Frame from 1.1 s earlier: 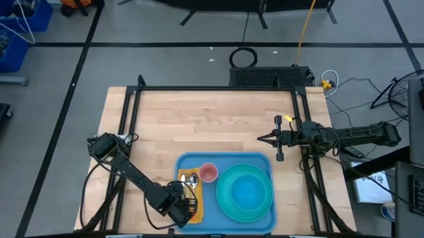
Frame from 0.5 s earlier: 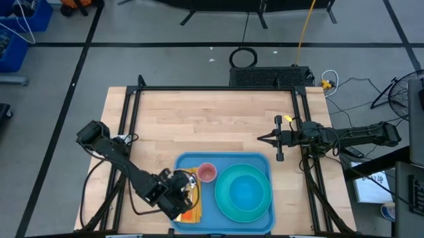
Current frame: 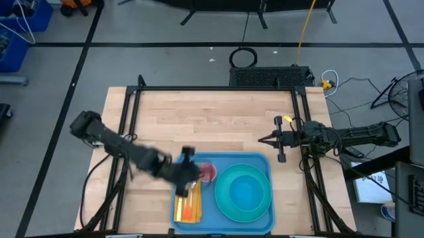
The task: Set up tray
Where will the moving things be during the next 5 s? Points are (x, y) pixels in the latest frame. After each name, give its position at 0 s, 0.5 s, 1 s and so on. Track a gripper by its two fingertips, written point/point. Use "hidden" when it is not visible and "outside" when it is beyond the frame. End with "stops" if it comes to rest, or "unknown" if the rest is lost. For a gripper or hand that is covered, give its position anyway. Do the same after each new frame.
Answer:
robot's left gripper: (201, 172)/(201, 173) (191, 131)/(191, 131) (177, 124)/(177, 124) (168, 131)/(168, 131) (168, 130)/(168, 130) (165, 130)/(165, 130) (167, 134)/(167, 134) (167, 141)/(167, 141) (170, 140)/(170, 140) stops
robot's right gripper: (258, 139)/(258, 139) (261, 142)/(261, 142) (261, 142)/(261, 142) (262, 135)/(262, 135) (265, 131)/(265, 131) (267, 133)/(267, 133) (267, 136)/(267, 136) (266, 143)/(266, 143) stops

